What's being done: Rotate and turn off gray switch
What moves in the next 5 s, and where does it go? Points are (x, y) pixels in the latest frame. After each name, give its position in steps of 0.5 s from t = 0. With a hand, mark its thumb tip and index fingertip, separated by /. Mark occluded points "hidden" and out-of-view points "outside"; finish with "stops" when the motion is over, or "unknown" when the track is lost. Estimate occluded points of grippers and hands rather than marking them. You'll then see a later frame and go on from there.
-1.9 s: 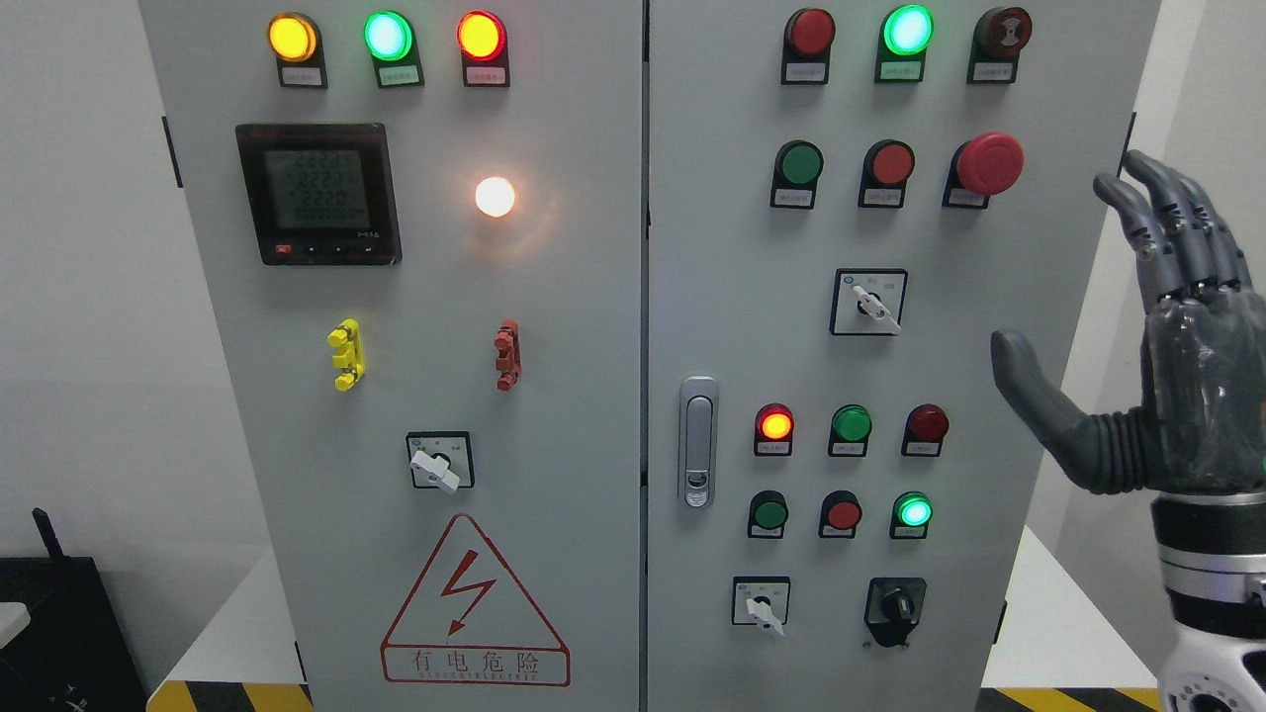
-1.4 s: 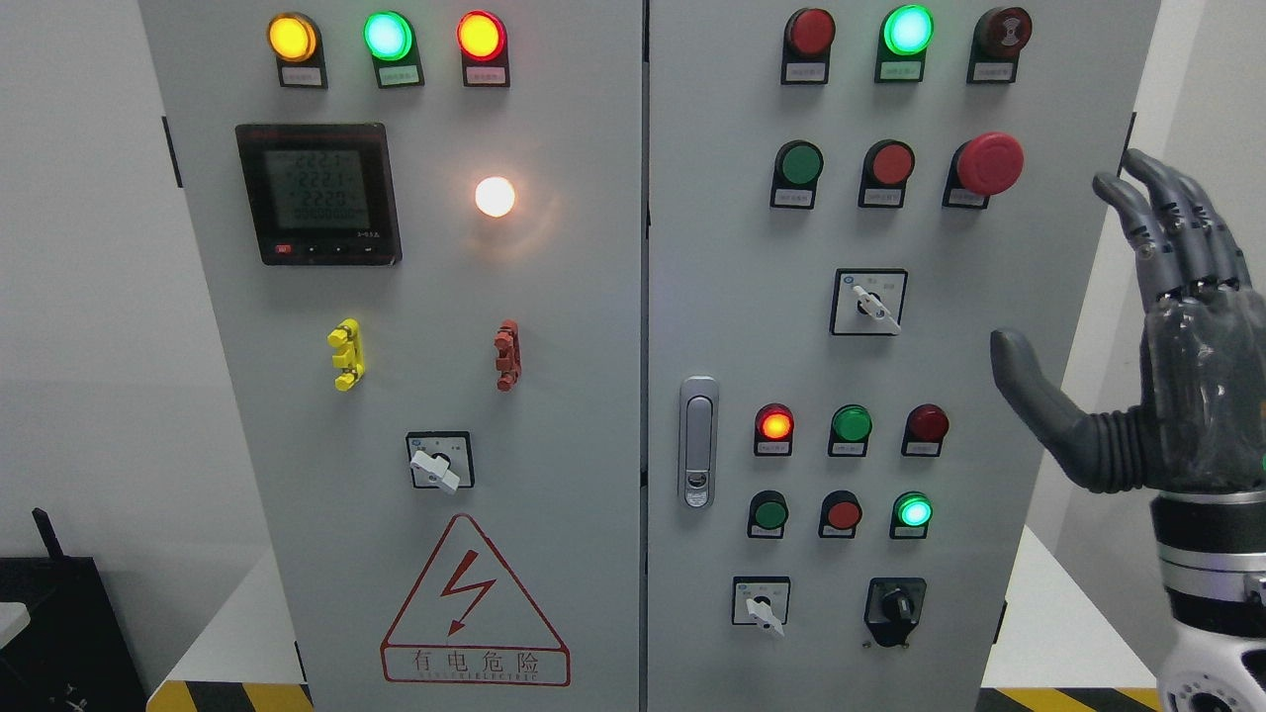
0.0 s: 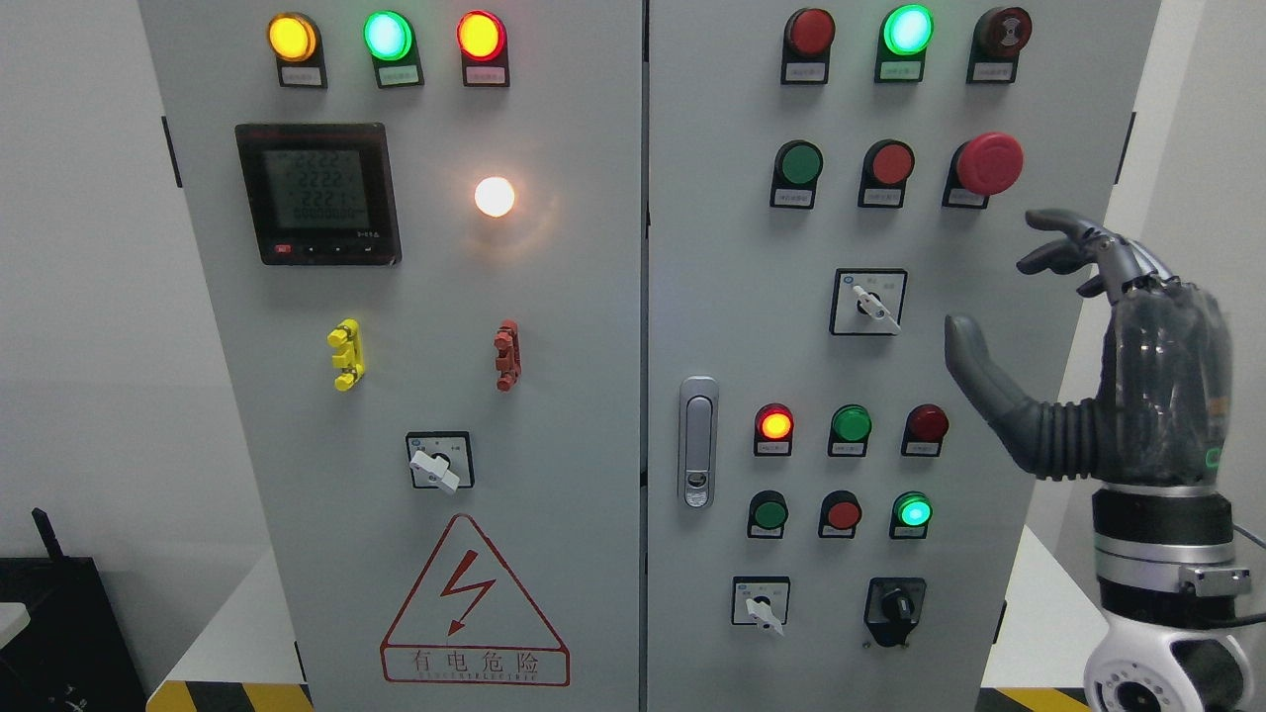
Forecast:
gray five-fingered robot hand: (957, 320)/(1029, 218) (925, 335)/(992, 266) (909, 340)/(976, 291) (887, 342)/(948, 311) (875, 340)/(934, 316) (869, 330)/(925, 314) (862, 321)/(912, 314) (857, 319)/(907, 314) (853, 315)/(903, 313) (849, 313)/(898, 313) (844, 311)/(893, 314)

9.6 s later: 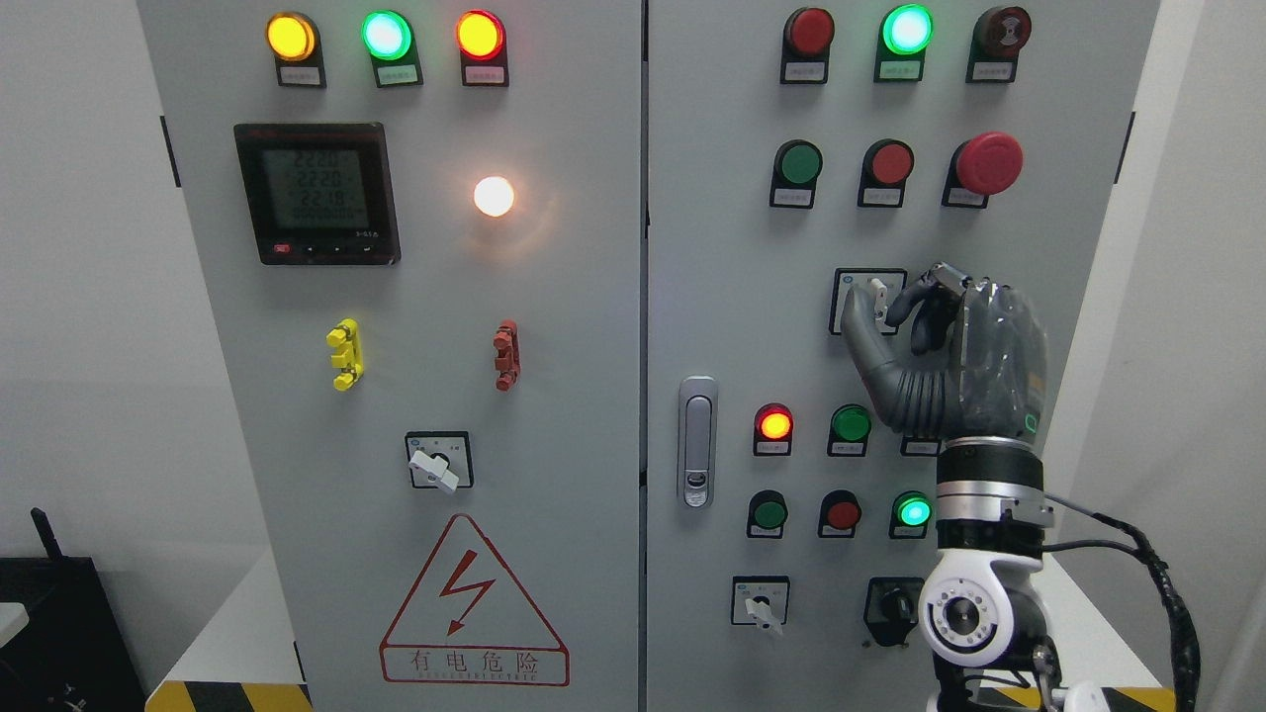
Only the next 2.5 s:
gray five-fingered robot hand: (855, 291)/(890, 320) (855, 294)/(892, 322) (856, 297)/(893, 323) (858, 316)/(895, 333) (871, 390)/(907, 361) (886, 461)/(924, 384)

